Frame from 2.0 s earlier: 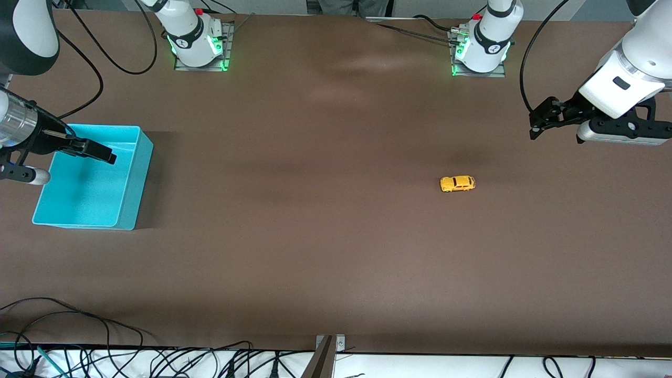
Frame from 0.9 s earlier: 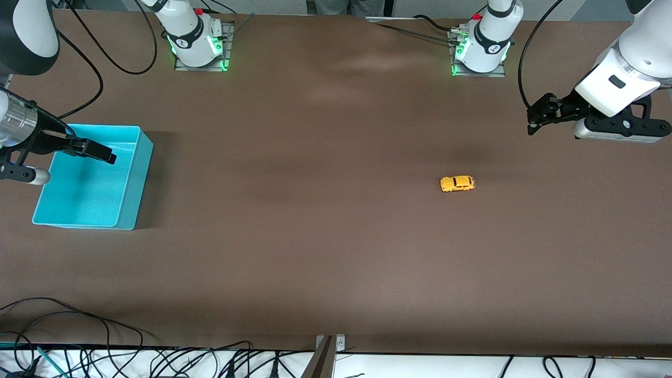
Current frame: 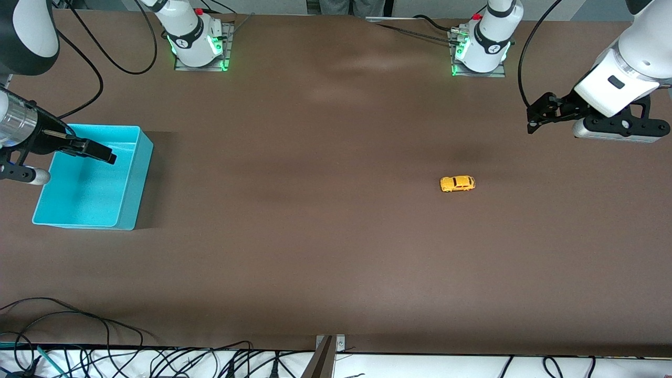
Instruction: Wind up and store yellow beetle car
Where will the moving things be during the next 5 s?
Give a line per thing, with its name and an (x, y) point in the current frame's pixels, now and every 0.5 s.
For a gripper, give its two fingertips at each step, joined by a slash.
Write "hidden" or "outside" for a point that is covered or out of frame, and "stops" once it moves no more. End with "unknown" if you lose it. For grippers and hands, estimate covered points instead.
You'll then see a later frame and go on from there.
robot's left gripper: (531, 129)/(573, 133) (531, 129)/(573, 133) (524, 132)/(566, 136) (522, 134)/(563, 138) (515, 138)/(554, 147) (500, 150)/(532, 170) (483, 162)/(504, 189) (466, 166)/(477, 193) (460, 167)/(465, 193) (457, 171)/(460, 193) (457, 177)/(459, 189)

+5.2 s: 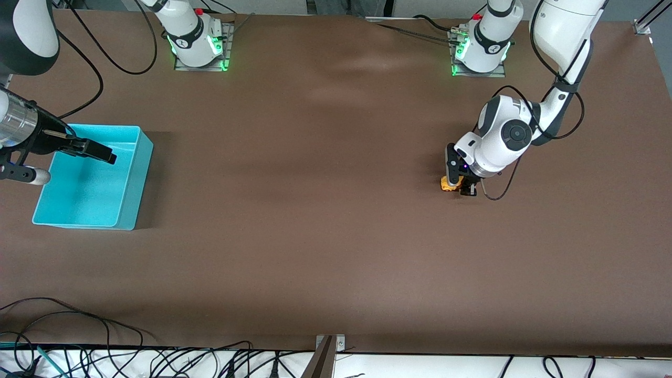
yellow beetle car: (458, 184) (476, 186) (494, 189) (510, 191) (524, 194) (517, 194) (471, 195) (347, 203) (224, 210) (166, 213) (166, 213)
robot's left gripper: (458, 178)/(459, 189) (461, 180)/(461, 192) (485, 182)/(486, 194) (517, 187)/(518, 199) (527, 189)/(529, 201) (529, 189)/(531, 202) (534, 185)/(537, 211) (539, 182)/(543, 211) (527, 178)/(533, 208) (519, 175)/(531, 204) (501, 162)/(526, 187)
robot's right gripper: (78, 152)/(112, 159) (78, 152)/(112, 159) (79, 152)/(113, 159) (79, 152)/(113, 159) (79, 152)/(113, 159) (79, 152)/(113, 159) (77, 152)/(111, 159) (79, 153)/(113, 160) (76, 153)/(111, 160) (89, 169)/(124, 168) (117, 201)/(146, 184)

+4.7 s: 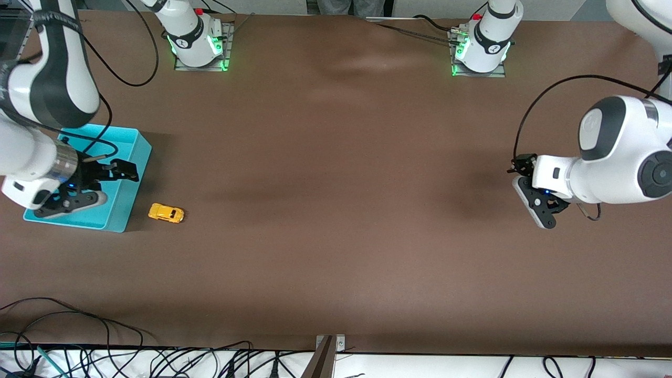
yellow beetle car: (166, 213) (166, 213) (166, 213) (166, 213) (166, 213) (166, 213) (160, 216) (132, 196) (102, 180) (101, 172) (101, 172)
robot's left gripper: (512, 171)/(529, 199) (500, 154)/(530, 176) (528, 150)/(568, 166) (526, 129)/(568, 137) (529, 129)/(570, 135) (533, 134)/(574, 139) stops
robot's right gripper: (101, 186)/(135, 177) (132, 209)/(155, 186) (147, 212)/(161, 186) (154, 220)/(164, 194) (158, 222)/(167, 197) (162, 219)/(168, 202) (157, 221)/(162, 208) (125, 200)/(132, 186) (92, 182)/(100, 170) (93, 175)/(101, 164) (94, 176)/(102, 165)

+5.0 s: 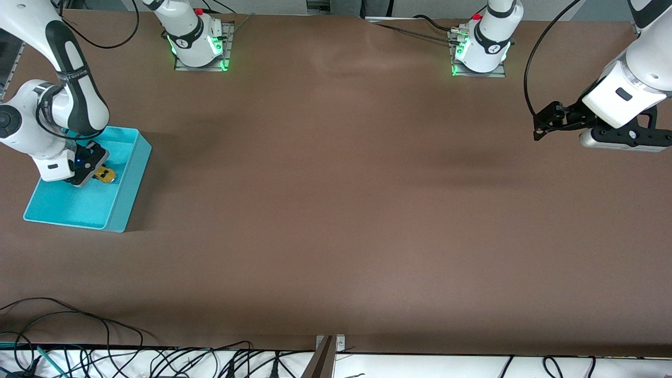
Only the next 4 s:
robot's right gripper: (94, 175)/(102, 165) (97, 176)/(105, 166) (96, 178)/(107, 165) (80, 193)/(100, 169) (37, 204)/(71, 182) (42, 189)/(81, 184) (56, 173)/(93, 176) (53, 169)/(92, 173) (67, 169)/(104, 174)

